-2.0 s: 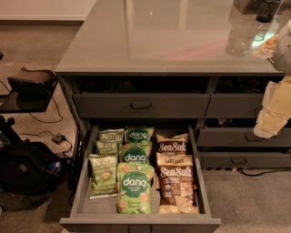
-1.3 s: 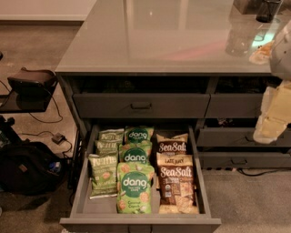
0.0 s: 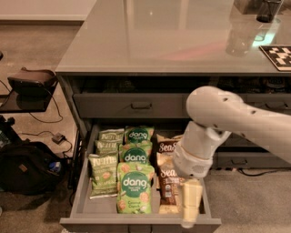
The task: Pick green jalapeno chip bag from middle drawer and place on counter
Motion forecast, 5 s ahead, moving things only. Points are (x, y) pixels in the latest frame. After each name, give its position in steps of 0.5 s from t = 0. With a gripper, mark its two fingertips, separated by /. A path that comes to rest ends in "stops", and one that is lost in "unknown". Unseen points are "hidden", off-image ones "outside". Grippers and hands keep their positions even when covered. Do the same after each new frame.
robot gripper: (165, 163)/(187, 226) (148, 163)/(169, 218) (133, 161)/(154, 213) (123, 158)/(147, 211) (115, 157)/(138, 213) (108, 155)/(133, 208) (98, 148)/(122, 197) (94, 144)/(116, 189) (94, 143)/(109, 188) (94, 145)/(103, 189) (95, 144)/(100, 188)

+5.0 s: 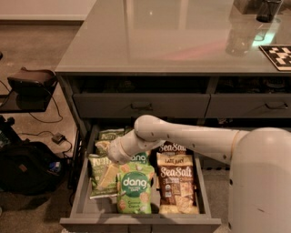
green jalapeno chip bag: (104, 176) (104, 176) (104, 176) (104, 176) (104, 176) (104, 176) (104, 176) (104, 176) (104, 176) (104, 178) (105, 183)
robot gripper: (95, 144)/(100, 188) (101, 144)/(103, 184) (105, 146)/(107, 183) (104, 147)/(105, 182) (105, 145)/(105, 179) (103, 148)/(103, 183) (95, 152)/(98, 186) (96, 152)/(97, 187) (98, 155)/(98, 191) (99, 159)/(98, 194) (100, 167)/(99, 196)

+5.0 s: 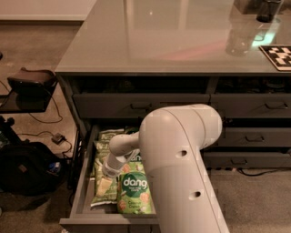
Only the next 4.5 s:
green jalapeno chip bag: (105, 183) (106, 187) (106, 190) (107, 190) (105, 187) (103, 182) (103, 172) (125, 158) (145, 147) (159, 137)
robot gripper: (100, 167)/(99, 196) (101, 172)/(100, 192) (102, 177)/(102, 190) (102, 178)/(102, 186) (98, 174)/(100, 179) (98, 170)/(99, 176) (101, 162)/(103, 168) (125, 148)/(126, 155) (147, 137)/(148, 144) (162, 126)/(163, 133)

